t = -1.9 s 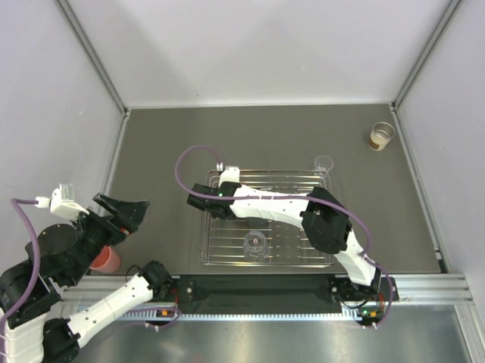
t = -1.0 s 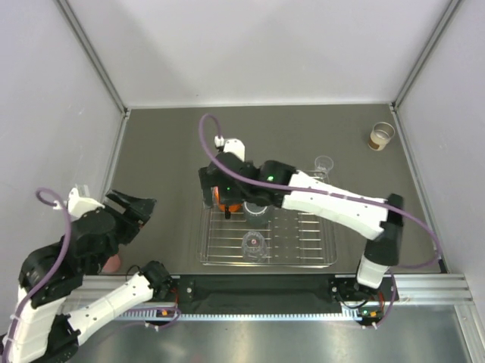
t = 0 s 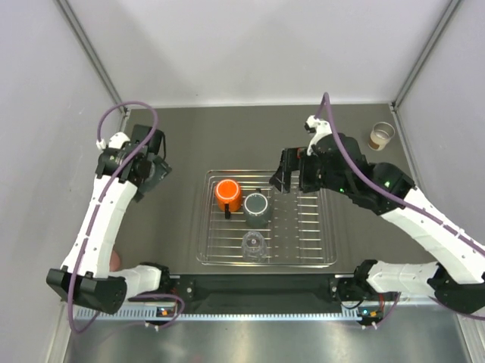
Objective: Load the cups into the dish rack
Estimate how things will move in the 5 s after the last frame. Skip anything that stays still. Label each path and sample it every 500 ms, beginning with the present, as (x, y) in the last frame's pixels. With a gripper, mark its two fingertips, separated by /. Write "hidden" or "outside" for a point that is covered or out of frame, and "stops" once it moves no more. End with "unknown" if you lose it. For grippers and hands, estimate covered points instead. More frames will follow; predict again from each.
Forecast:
pink cup: (106, 259) hidden hidden (102, 259) (103, 259) (104, 259) (102, 258) (102, 258) (119, 225) (178, 152) (206, 113)
robot's left gripper: (142, 194)/(160, 177) (99, 226)/(110, 204) (99, 252)/(107, 233) (101, 258)/(109, 241) (104, 252)/(110, 241) (103, 249)/(109, 239) (106, 251)/(113, 241) (110, 246)/(110, 246) (119, 216)/(119, 216) (169, 139)/(169, 139) (190, 103)/(190, 103)
robot's right gripper: (272, 180)/(299, 176) (257, 183)/(282, 176) (248, 194)/(272, 180) (250, 192)/(275, 178) (257, 186)/(283, 172) (259, 187)/(285, 170) (261, 184)/(288, 167) (264, 180)/(292, 164) (266, 178)/(294, 162) (271, 164)/(294, 160) (243, 136)/(249, 140)

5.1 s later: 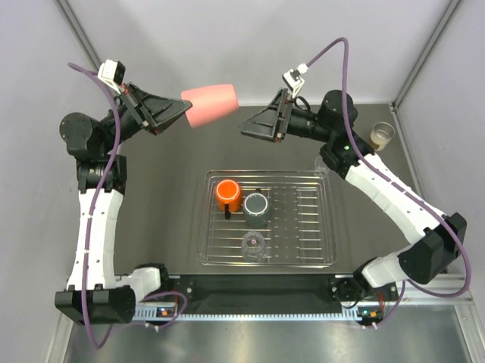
pink cup: (210, 105) (210, 106) (209, 111) (219, 118) (238, 130) (219, 190) (210, 215) (218, 223) (221, 229) stops
robot's left gripper: (190, 102)/(190, 102) (192, 104)/(192, 104) (193, 110)/(191, 106) (197, 138)/(194, 118) (185, 138)/(187, 116) (155, 160)/(171, 135) (134, 162)/(153, 138) stops
robot's right gripper: (237, 126)/(241, 131) (221, 99)/(223, 103) (217, 100)/(220, 104) (221, 106)/(228, 110) (249, 115)/(261, 118) (217, 187)/(231, 175) (203, 212)/(214, 194) (212, 225)/(221, 207) (209, 233)/(218, 217) (209, 230)/(219, 214) (209, 227)/(219, 212)

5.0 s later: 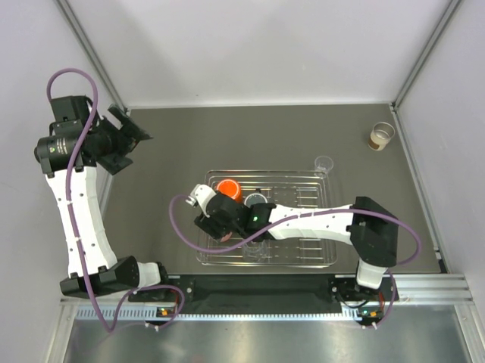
cream cup with brown band: (381, 136) (381, 136) (381, 136) (381, 136) (381, 136) (381, 136) (381, 136) (377, 138) (368, 137) (328, 80) (266, 102)
robot's left gripper: (132, 160)/(150, 137) (135, 162)/(152, 138) (136, 163)/(154, 140) (145, 167)/(162, 144) (162, 166)/(178, 145) (170, 165)/(187, 147) (173, 162)/(190, 144) (181, 164)/(199, 146) (188, 161)/(205, 143) (220, 137)/(226, 117) (238, 121)/(241, 110)
robot's right gripper: (209, 227)/(219, 212) (211, 231)/(224, 211) (211, 225)/(229, 201) (241, 153)/(268, 140) (321, 122)/(347, 131) (377, 124)/(393, 143) (385, 128)/(397, 146) (383, 143)/(388, 151) (380, 145)/(380, 145) (336, 86)/(336, 86) (282, 105)/(282, 105)

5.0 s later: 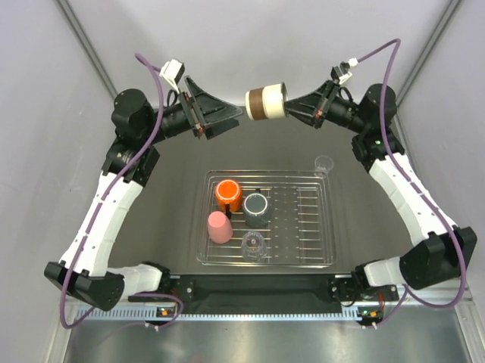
cream cup with brown band: (266, 102) (263, 105) (257, 109) (252, 129) (243, 178) (235, 219) (232, 211) (231, 208) (230, 217) (227, 230) (225, 242)
robot's left gripper: (238, 121)/(241, 109) (241, 117)/(242, 109) (245, 116)/(245, 109) (241, 122)/(245, 114) (217, 187)/(234, 178) (217, 220)/(238, 213) (215, 213)/(236, 204) (215, 210)/(235, 200) (211, 223)/(232, 213) (213, 230)/(235, 222) (212, 241)/(233, 234)
robot's right gripper: (281, 105)/(281, 105) (277, 107)/(277, 107) (265, 113)/(265, 113) (263, 115)/(263, 130) (296, 159)/(314, 172) (299, 172)/(317, 182) (279, 201)/(283, 202) (266, 222)/(266, 222) (264, 214)/(264, 214) (265, 211)/(265, 211) (270, 210)/(270, 210)

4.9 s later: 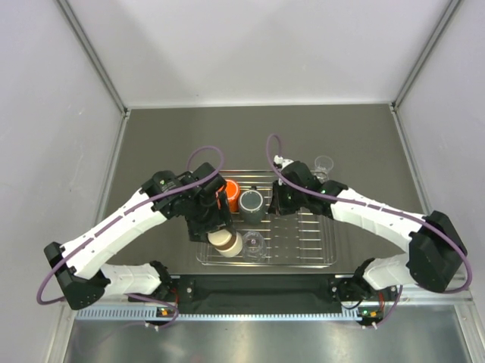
robot's left gripper: (212, 241)/(233, 234) (206, 247)/(228, 240) (209, 248)/(231, 241) (210, 247)/(231, 241) (212, 248)/(232, 242) (211, 248)/(232, 242) (208, 247)/(232, 238) (235, 185)/(258, 177) (280, 146)/(303, 146) (286, 133)/(309, 136) (260, 140)/(283, 142)
robot's right gripper: (269, 211)/(269, 211) (274, 206)/(274, 206) (278, 206)/(278, 206) (282, 207)/(282, 207) (285, 206)/(285, 206) (291, 205)/(291, 205) (297, 198)/(297, 198) (311, 182)/(318, 182) (339, 178)/(361, 182) (345, 176)/(364, 183) (334, 165)/(347, 171)

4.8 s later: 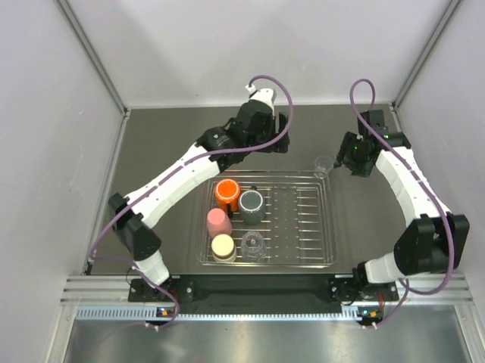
small clear glass: (323, 166) (323, 166) (323, 166) (322, 166) (323, 166) (320, 144) (295, 137) (283, 138) (280, 136) (278, 146) (277, 122)
robot's left gripper: (266, 140)/(288, 141) (253, 144)/(276, 147) (252, 146)/(275, 149) (255, 149)/(277, 152) (252, 149)/(273, 152) (258, 143)/(277, 144) (271, 135)/(284, 134) (269, 139)/(280, 138) (270, 139)/(273, 139) (269, 143)/(269, 143) (260, 122)/(260, 122)
robot's right gripper: (337, 167)/(352, 173) (326, 158)/(338, 163) (328, 163)/(334, 166) (331, 164)/(333, 165) (332, 168)/(332, 169) (333, 151)/(333, 151) (299, 137)/(299, 137) (293, 137)/(293, 137) (290, 136)/(290, 136) (278, 135)/(298, 132) (294, 125)/(318, 125)

